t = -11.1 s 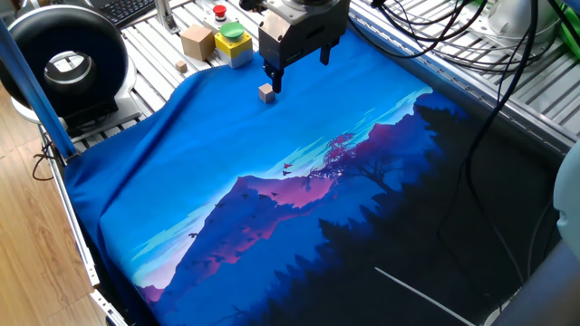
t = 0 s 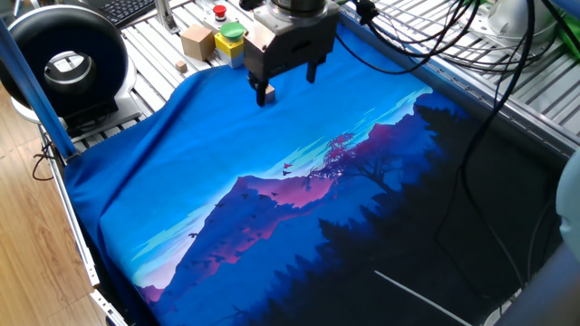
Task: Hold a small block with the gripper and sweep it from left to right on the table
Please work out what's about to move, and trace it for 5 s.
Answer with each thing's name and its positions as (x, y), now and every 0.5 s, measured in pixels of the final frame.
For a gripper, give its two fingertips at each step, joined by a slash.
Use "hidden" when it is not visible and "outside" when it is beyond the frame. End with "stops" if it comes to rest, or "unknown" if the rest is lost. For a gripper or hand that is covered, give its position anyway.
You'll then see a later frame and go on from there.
gripper: (287, 95)/(290, 93) (294, 95)/(297, 94) (292, 91)/(303, 84) (281, 100)/(319, 70) (289, 93)/(313, 75) (291, 94)/(314, 76) (292, 92)/(315, 74) (297, 81)/(305, 76) (288, 77)/(297, 72) (277, 74)/(294, 64) (264, 69)/(281, 58)

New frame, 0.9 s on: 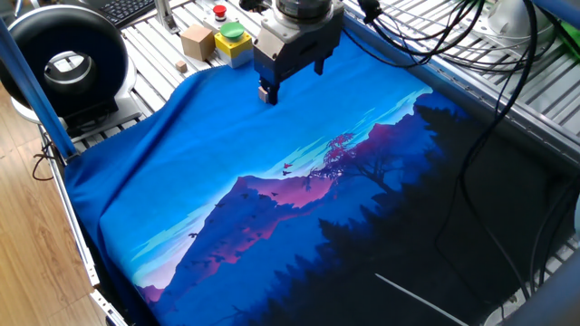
gripper: (297, 88)/(300, 87) (282, 99)/(317, 73) (289, 93)/(312, 75) (290, 94)/(314, 76) (292, 93)/(315, 75) (299, 82)/(307, 76) (291, 79)/(299, 73) (279, 75)/(296, 65) (266, 70)/(284, 59) (256, 72)/(274, 62) (256, 79)/(272, 69)

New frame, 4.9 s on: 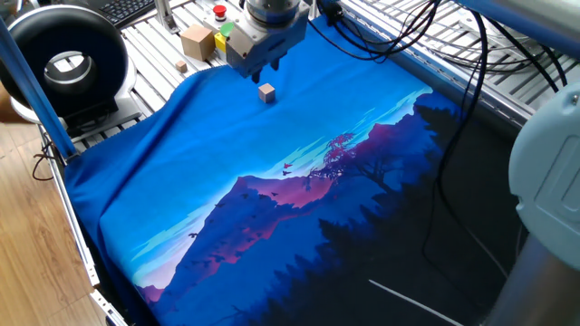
gripper: (257, 78)/(274, 68) (258, 76)/(264, 73) (264, 80)/(267, 78) (235, 86)/(262, 74) (231, 90)/(264, 72) (244, 93)/(272, 69) (253, 88)/(273, 66) (246, 85)/(265, 65) (233, 91)/(254, 74) (229, 93)/(253, 79) (228, 90)/(250, 75)

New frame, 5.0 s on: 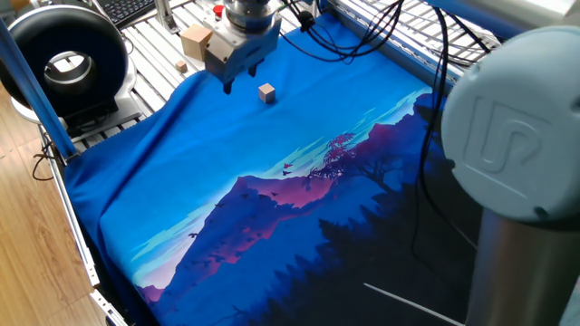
gripper: (228, 91)/(250, 76) (236, 80)/(255, 63) (244, 76)/(261, 58) (248, 83)/(264, 65) (249, 86)/(264, 68) (252, 90)/(270, 73) (258, 87)/(272, 77) (261, 88)/(275, 78) (259, 84)/(279, 68) (256, 83)/(275, 69) (254, 86)/(273, 71)

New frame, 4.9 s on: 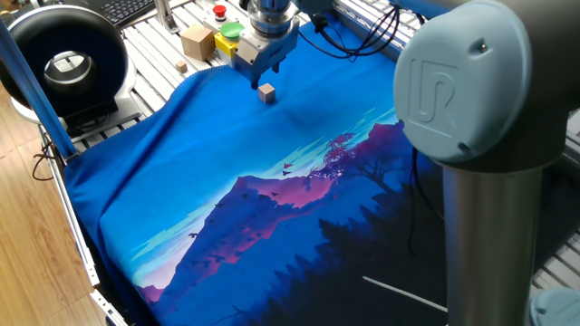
gripper: (254, 86)/(273, 71) (253, 88)/(271, 74) (255, 89)/(269, 79) (255, 91)/(268, 81) (256, 92)/(268, 83) (256, 94)/(268, 85) (258, 98)/(271, 89) (259, 99)/(271, 89) (259, 99)/(271, 89) (261, 96)/(268, 92) (261, 97)/(267, 92)

